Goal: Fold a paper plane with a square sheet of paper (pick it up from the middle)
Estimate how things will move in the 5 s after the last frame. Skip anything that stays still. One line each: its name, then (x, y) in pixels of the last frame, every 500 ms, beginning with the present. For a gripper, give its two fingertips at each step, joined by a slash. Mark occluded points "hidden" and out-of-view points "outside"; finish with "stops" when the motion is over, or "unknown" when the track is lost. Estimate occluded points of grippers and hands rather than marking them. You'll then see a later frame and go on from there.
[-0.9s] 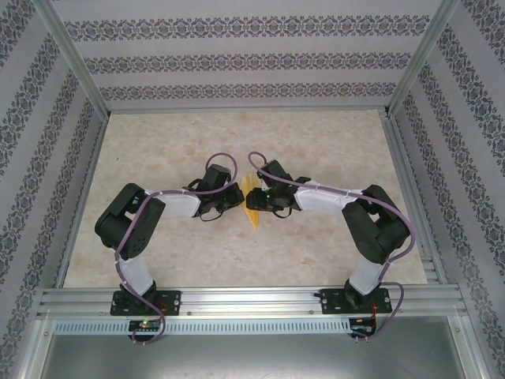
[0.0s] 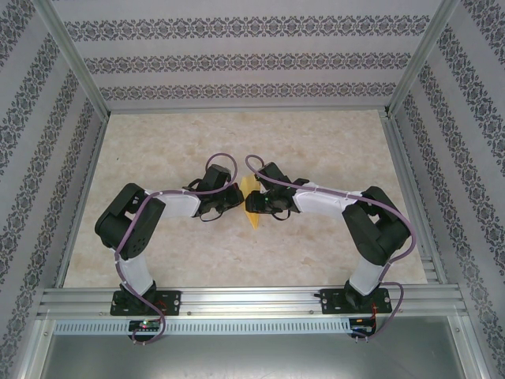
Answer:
yellow paper plane: (251, 198) (251, 198) (252, 198) (251, 199) (250, 200) (252, 201) (260, 199) (270, 196) (272, 195) (272, 190) (268, 171)
robot's left gripper: (241, 199)/(241, 199) (241, 199)/(242, 199) (241, 199)/(242, 199) (240, 201)/(240, 200) (242, 197)/(242, 196) (243, 196)/(243, 196) (225, 193)/(238, 187) (200, 197)/(222, 188) (195, 199)/(220, 189) stops
robot's right gripper: (248, 207)/(257, 208) (249, 212)/(260, 212) (247, 209)/(261, 210) (245, 210)/(263, 211) (243, 211)/(261, 211) (249, 211)/(258, 211) (265, 207)/(266, 207) (272, 206)/(276, 205) (270, 207)/(275, 207) (273, 199)/(275, 199) (269, 173)/(271, 173)

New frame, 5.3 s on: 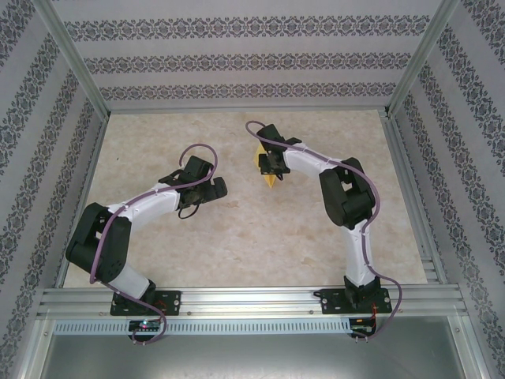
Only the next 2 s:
robot's left gripper: (194, 198)/(219, 190) (177, 170)/(203, 161) (125, 183)/(152, 171) (138, 185)/(166, 181) (149, 175)/(176, 175)
robot's right gripper: (267, 169)/(271, 169) (265, 156)/(282, 157) (334, 149)/(363, 159) (344, 170)/(372, 176) (337, 165)/(364, 170)

